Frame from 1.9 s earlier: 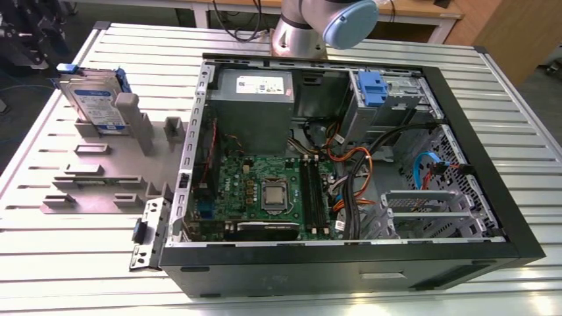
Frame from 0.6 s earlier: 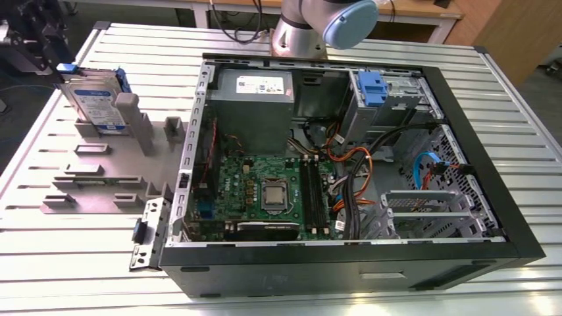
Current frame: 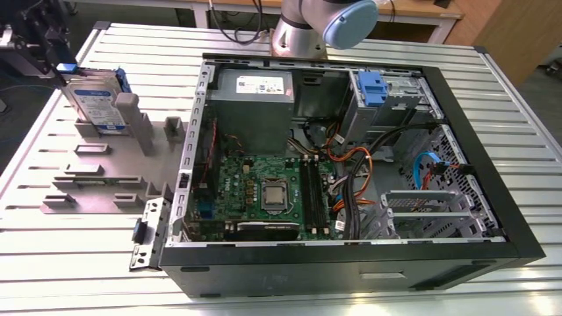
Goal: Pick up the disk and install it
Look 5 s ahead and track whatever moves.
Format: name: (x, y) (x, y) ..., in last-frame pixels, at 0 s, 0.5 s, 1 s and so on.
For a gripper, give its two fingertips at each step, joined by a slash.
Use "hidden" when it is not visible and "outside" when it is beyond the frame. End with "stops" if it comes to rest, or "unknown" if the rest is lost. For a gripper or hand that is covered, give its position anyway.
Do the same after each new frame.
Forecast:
gripper: (71, 65)/(61, 86) (73, 68)/(63, 89) (74, 70)/(64, 90) (73, 72)/(65, 89) (75, 72)/(67, 89) (76, 72)/(68, 89) stops

